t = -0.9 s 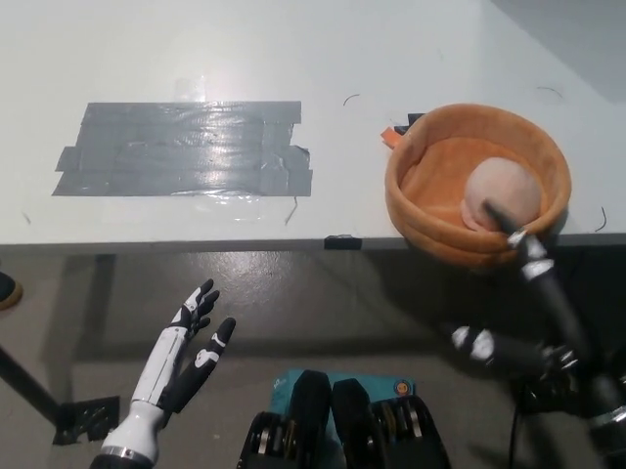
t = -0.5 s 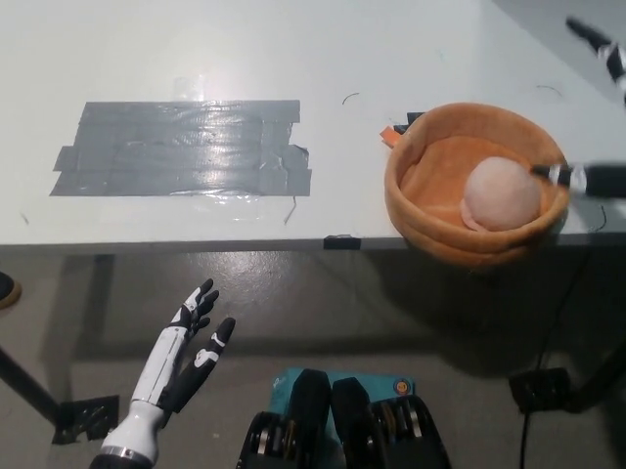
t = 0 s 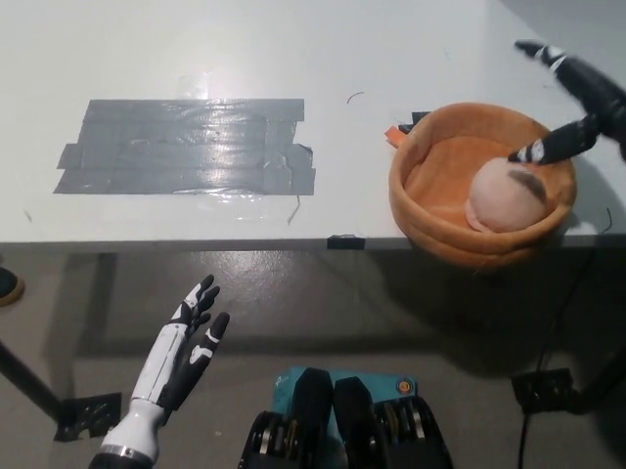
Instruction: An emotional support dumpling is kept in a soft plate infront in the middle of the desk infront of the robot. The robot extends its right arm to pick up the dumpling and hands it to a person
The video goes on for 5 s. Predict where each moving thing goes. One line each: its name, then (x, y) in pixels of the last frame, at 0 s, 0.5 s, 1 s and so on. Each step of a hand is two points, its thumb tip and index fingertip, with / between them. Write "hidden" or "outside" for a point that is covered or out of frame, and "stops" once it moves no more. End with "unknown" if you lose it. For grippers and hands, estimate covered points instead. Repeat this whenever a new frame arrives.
pale pink plush dumpling: (503, 195) (503, 195) (503, 195) (503, 196) (501, 195) (502, 172) (513, 125) (506, 41) hidden (313, 77) (308, 119)
left robot hand: (225, 315)/(211, 277) (229, 312)/(212, 273) (237, 310)/(214, 268) (239, 310)/(216, 268) (242, 312)/(218, 269) (246, 309)/(221, 265) (247, 292)/(224, 249) (248, 275)/(228, 233) (249, 267)/(230, 225) (252, 268)/(230, 224) (255, 270)/(232, 225)
right robot hand: (510, 157)/(516, 44) (480, 196)/(478, 96) (480, 215)/(473, 121) (488, 234)/(480, 152) (484, 230)/(484, 155) (473, 194)/(497, 128) (480, 144)/(512, 83) (466, 56)/(503, 24) (398, 8)/(426, 0) (314, 59)/(330, 20) (284, 144)/(296, 77)
human hand: outside outside outside outside outside outside outside (292, 107)/(337, 178) (270, 152)/(311, 213) (254, 179)/(292, 227) (255, 169)/(291, 216)

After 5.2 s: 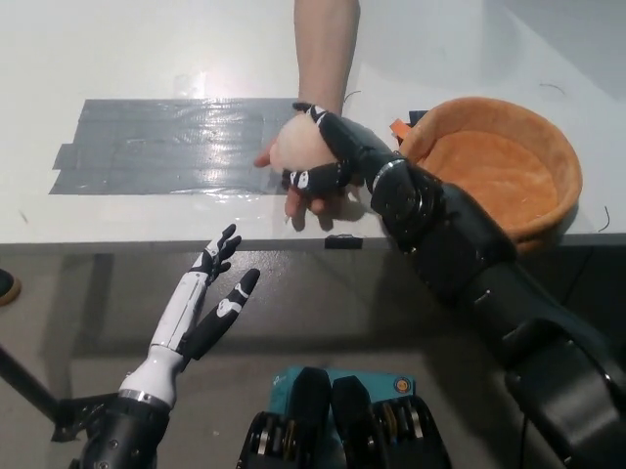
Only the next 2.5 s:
left robot hand: (255, 271)/(233, 226) (258, 273)/(233, 227) (261, 260)/(235, 211) (261, 256)/(236, 208) (261, 265)/(236, 218) (261, 278)/(236, 233)
right robot hand: (284, 175)/(294, 106) (294, 167)/(294, 78) (332, 48)/(352, 14) (381, 131)/(415, 48) (400, 305)/(427, 167) (380, 338)/(401, 236)
human hand: (256, 163)/(291, 214) (271, 139)/(300, 198) outside outside outside outside

